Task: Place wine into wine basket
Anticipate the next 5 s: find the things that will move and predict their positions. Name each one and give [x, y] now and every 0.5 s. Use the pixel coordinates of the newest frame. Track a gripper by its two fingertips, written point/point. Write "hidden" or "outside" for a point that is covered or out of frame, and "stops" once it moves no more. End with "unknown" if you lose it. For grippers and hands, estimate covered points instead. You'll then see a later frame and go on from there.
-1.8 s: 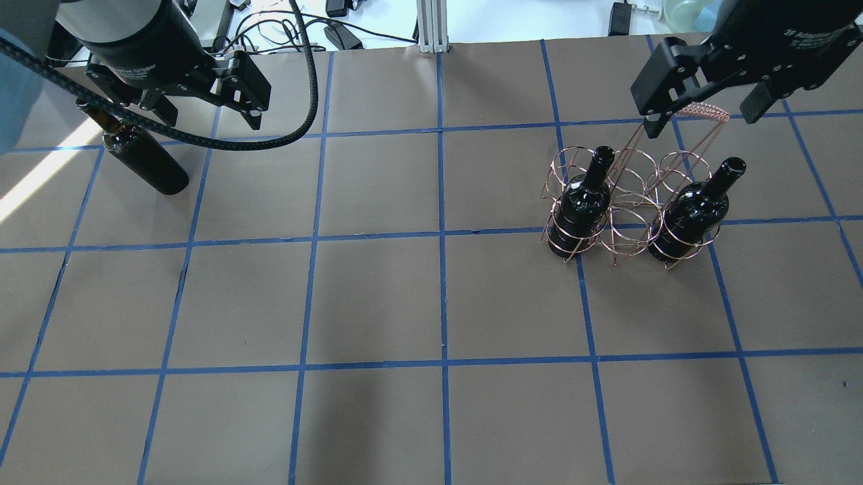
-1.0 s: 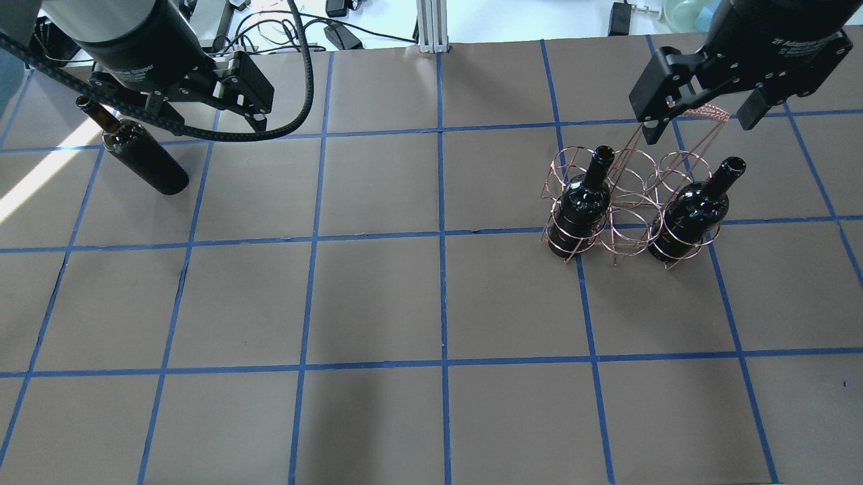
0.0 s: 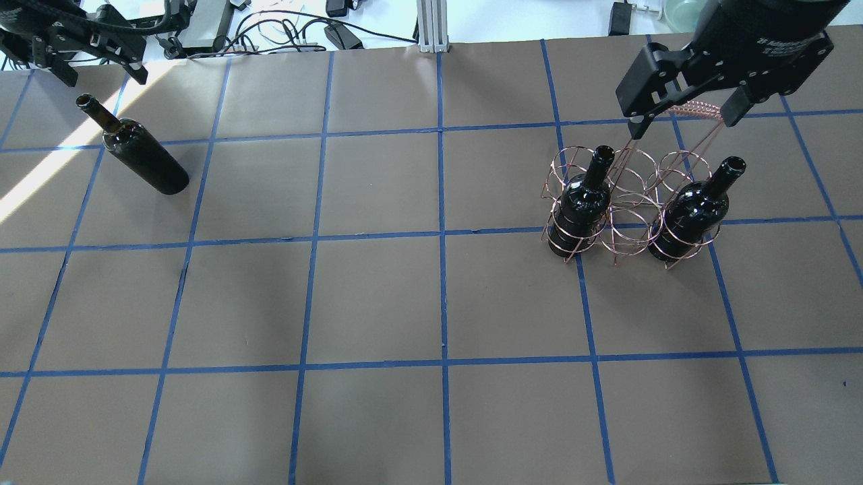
dark wine bottle: [140, 152] [140, 152] [140, 152] [140, 152] [143, 153] [185, 183] [248, 228] [336, 259] [366, 261] [380, 260] [392, 263]
robot's left gripper: [71, 84]/[137, 81] [60, 100]/[116, 99] [58, 110]/[109, 109] [76, 118]/[115, 116] [89, 118]/[107, 117] [121, 137]/[140, 135] [213, 202]/[235, 197] [315, 240]/[337, 233] [343, 246]/[365, 239] [359, 241]/[380, 234] [372, 245]/[394, 238]
robot's right gripper: [636, 133]/[723, 121] [629, 145]/[715, 136] [626, 139]/[712, 133] [624, 146]/[708, 140] [625, 145]/[710, 139] [627, 141]/[712, 134] [627, 124]/[712, 119] [627, 123]/[712, 118] [626, 124]/[711, 119] [625, 124]/[710, 120] [622, 125]/[707, 127]

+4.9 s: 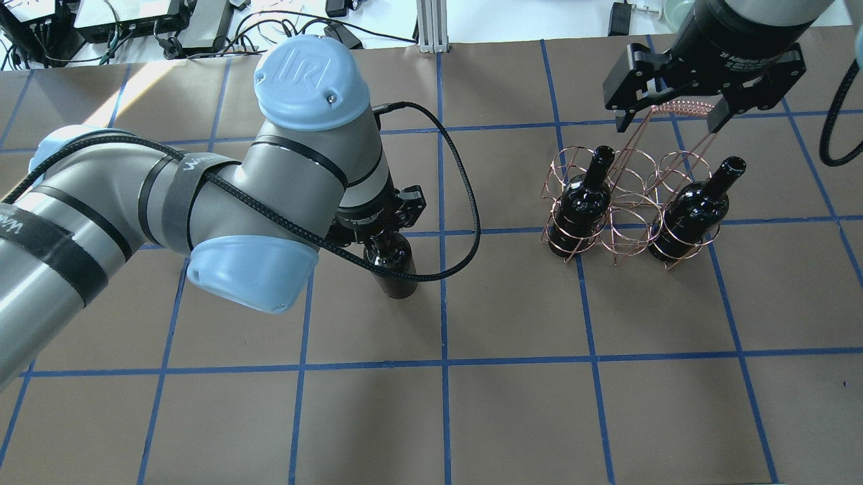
robot's left gripper: [371, 245]/[392, 238] [364, 245]/[409, 231] [304, 196]/[370, 175] [207, 142]/[281, 132] [195, 157]/[269, 156] [186, 155]/[261, 155] [184, 153]/[259, 154] [179, 152]/[255, 152] stops
robot's right gripper: [622, 125]/[708, 126] [619, 130]/[704, 131] [611, 138]/[695, 141] [530, 149]/[611, 155] [413, 179]/[485, 191] [369, 199]/[434, 214] [357, 219]/[418, 232] [362, 229]/[419, 241] [368, 241]/[410, 249] [374, 241]/[396, 246] [373, 234]/[394, 239]

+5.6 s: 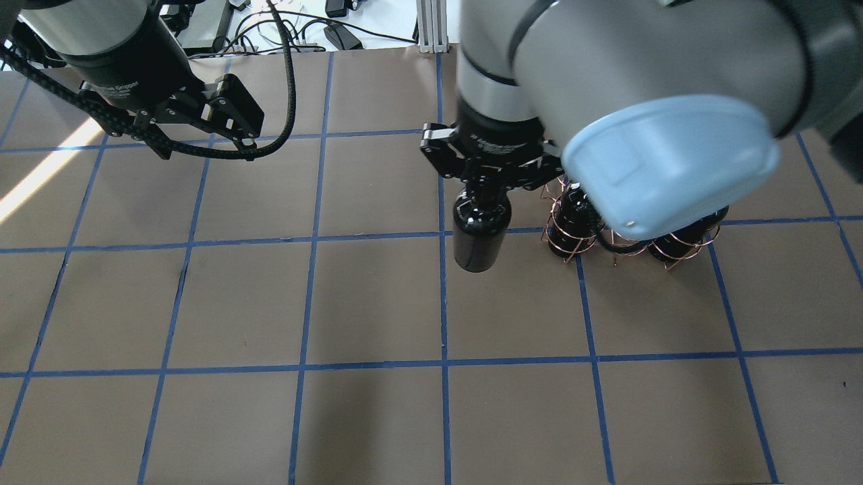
dark wine bottle: [480, 225] [581, 205] [671, 185] [670, 158] [664, 166] [659, 176] [652, 189] [645, 203] [639, 216] stops
robot's right gripper: [468, 192]/[496, 197] [612, 158]/[642, 160] [693, 140]/[723, 140] [689, 116]/[716, 116] [681, 124]/[707, 124] [676, 136]/[702, 136] [667, 154]/[691, 154] [655, 173]/[678, 173] [651, 182]/[673, 181] [641, 163]/[701, 161] [632, 134]/[712, 133]

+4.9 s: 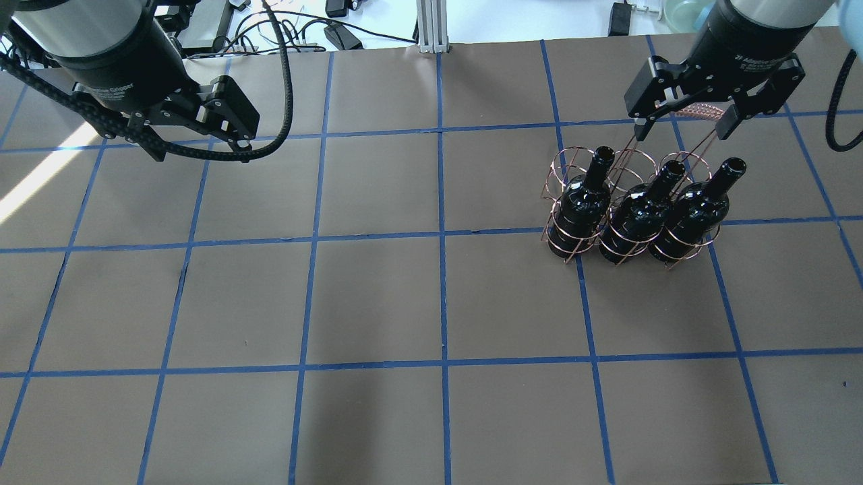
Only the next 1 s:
robot's right gripper: [640, 135]/[717, 134] [619, 132]/[701, 130] [619, 129]/[701, 127]

